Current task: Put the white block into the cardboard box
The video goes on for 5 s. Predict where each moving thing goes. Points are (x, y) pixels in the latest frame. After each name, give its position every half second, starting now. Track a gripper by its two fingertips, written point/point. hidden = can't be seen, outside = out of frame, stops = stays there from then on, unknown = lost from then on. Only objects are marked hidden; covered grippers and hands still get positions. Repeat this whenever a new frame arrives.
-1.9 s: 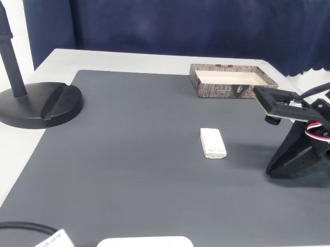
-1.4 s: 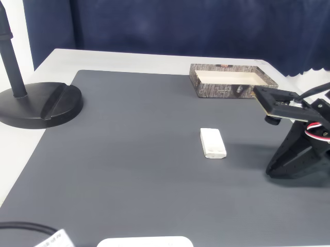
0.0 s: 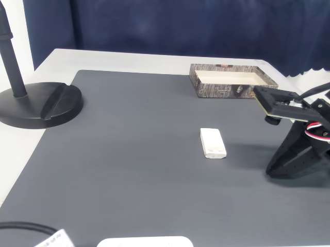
black gripper: (267, 172)/(270, 176) (265, 161)/(268, 165) (263, 149)/(266, 154) (256, 138)/(258, 142) (229, 127)/(231, 132) (213, 125)/(216, 129) (211, 125)/(215, 127) (210, 126)/(216, 126) (208, 127)/(219, 126) (204, 129)/(225, 129) (200, 130)/(230, 131)

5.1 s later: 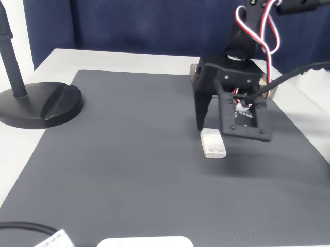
white block: (213, 143) (213, 143) (213, 143) (213, 143) (213, 143) (213, 143) (212, 143) (209, 144) (208, 140) (213, 115) (218, 96)
black gripper: (200, 131)/(231, 131) (199, 134)/(231, 134) (197, 137)/(232, 137) (195, 138)/(229, 138) (193, 138)/(227, 138) (192, 140)/(227, 140) (193, 140)/(225, 140) (194, 140)/(221, 140) (197, 135)/(219, 136) (208, 107)/(224, 116) (217, 87)/(228, 100)

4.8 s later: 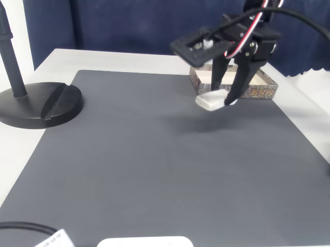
white block: (216, 100) (221, 89) (227, 78) (232, 67) (230, 73) (228, 79) (227, 81) stops
black gripper: (214, 91)/(227, 104) (221, 82)/(230, 93) (228, 72)/(233, 82) (235, 63)/(237, 72) (233, 68)/(235, 77) (230, 74)/(232, 82) (228, 70)/(231, 79) (226, 60)/(230, 71) (224, 51)/(228, 62) (240, 78)/(244, 87) (255, 106)/(259, 112)

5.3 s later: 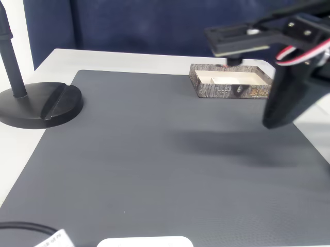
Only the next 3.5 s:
black gripper: (264, 122)/(269, 127) (270, 142)/(275, 147) (276, 162)/(280, 167) (269, 166)/(273, 171) (264, 170)/(268, 174) (267, 172)/(271, 176) (269, 175)/(274, 180) (271, 178)/(276, 183)

